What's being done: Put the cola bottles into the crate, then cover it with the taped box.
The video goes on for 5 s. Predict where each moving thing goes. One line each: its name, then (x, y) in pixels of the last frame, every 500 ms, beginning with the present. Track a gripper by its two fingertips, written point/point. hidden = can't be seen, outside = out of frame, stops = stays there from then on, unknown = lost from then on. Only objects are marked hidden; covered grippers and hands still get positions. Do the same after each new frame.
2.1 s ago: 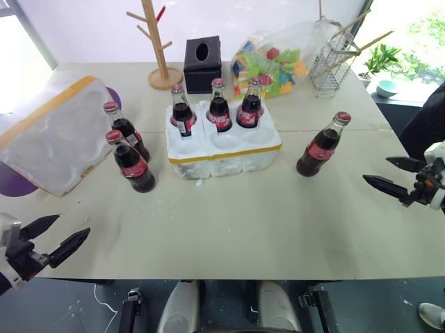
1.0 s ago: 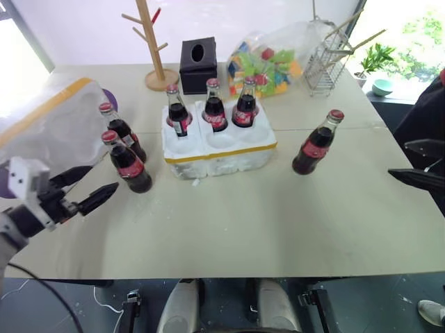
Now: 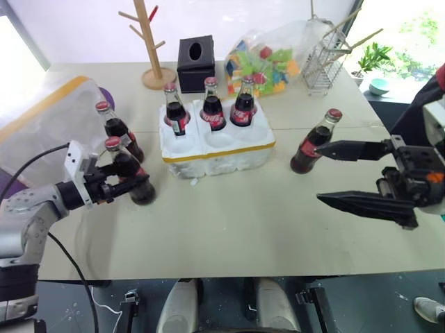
glass cola bottle: (131, 173) (190, 117) (221, 112) (224, 124) (223, 126) stops
glass cola bottle: (126, 133) (126, 133) (126, 133) (126, 133) (126, 133) (126, 133) (128, 133) (123, 69) (171, 107) (176, 119) (182, 129)
left gripper: (129, 164)/(149, 176) (191, 112)/(210, 124) (222, 111)/(238, 123) (199, 122)/(216, 134) (157, 119)/(178, 131) (115, 117)/(139, 127) (127, 126)/(145, 134) (125, 61)/(145, 75) (174, 101)/(191, 116) (178, 110)/(193, 127) (185, 117)/(200, 139)
right gripper: (314, 150)/(316, 196) (289, 134)/(281, 176) (290, 134)/(277, 170) (295, 137)/(284, 171) (292, 139)/(283, 174) (289, 140)/(283, 176) (289, 137)/(280, 169) (291, 134)/(280, 165) (296, 136)/(283, 165) (297, 139)/(283, 169) (299, 141)/(285, 168)

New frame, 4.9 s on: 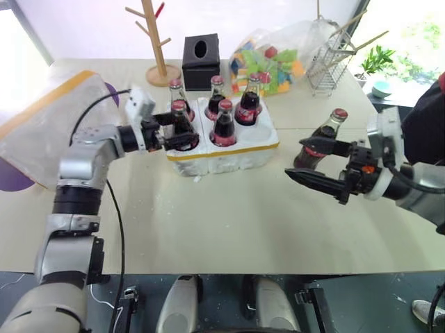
glass cola bottle: (223, 128) (221, 128) (219, 128) (217, 127) (213, 127) stops
glass cola bottle: (183, 129) (181, 131) (178, 132) (177, 133) (171, 133) stops
glass cola bottle: (318, 144) (316, 143) (314, 142) (307, 126) (267, 85) (250, 113) (247, 121) stops
white foam box with yellow tape: (50, 129) (48, 131) (46, 133) (45, 133) (42, 135) (42, 135) (42, 135) (42, 135) (44, 129) (43, 126) (50, 126)
left gripper: (184, 116)/(199, 136) (193, 123)/(205, 150) (203, 131)/(211, 163) (200, 130)/(208, 162) (182, 125)/(194, 154) (165, 124)/(181, 153) (88, 135)/(107, 161) outside outside outside outside
right gripper: (298, 142)/(284, 171) (304, 139)/(289, 158) (309, 136)/(293, 145) (301, 123)/(283, 131) (260, 89)/(241, 100) (245, 115)/(230, 128) (273, 107)/(254, 127) (286, 101)/(277, 135) (286, 108)/(275, 138) (291, 112)/(276, 141) (286, 116)/(272, 144)

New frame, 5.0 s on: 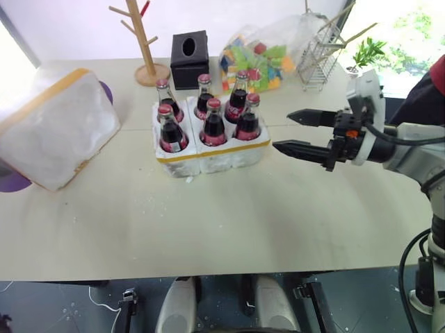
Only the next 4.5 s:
white foam box with yellow tape: (50, 126) (50, 126) (53, 123) (50, 121) (94, 17) (191, 70) (207, 92) (205, 106) stops
left gripper: outside outside (21, 156)/(35, 179) (17, 149)/(29, 172) (49, 38)/(59, 59) (129, 62)/(132, 87) (139, 85)/(144, 106) (137, 111)/(146, 133) (76, 113)/(95, 149) (18, 121)/(26, 143)
right gripper: (286, 116)/(272, 144) (288, 122)/(273, 148) (289, 121)/(274, 147) (289, 121)/(275, 148) (294, 128)/(283, 158) (304, 135)/(292, 163) (307, 134)/(293, 160) (300, 137)/(289, 162) (300, 135)/(288, 161) (302, 128)/(293, 156)

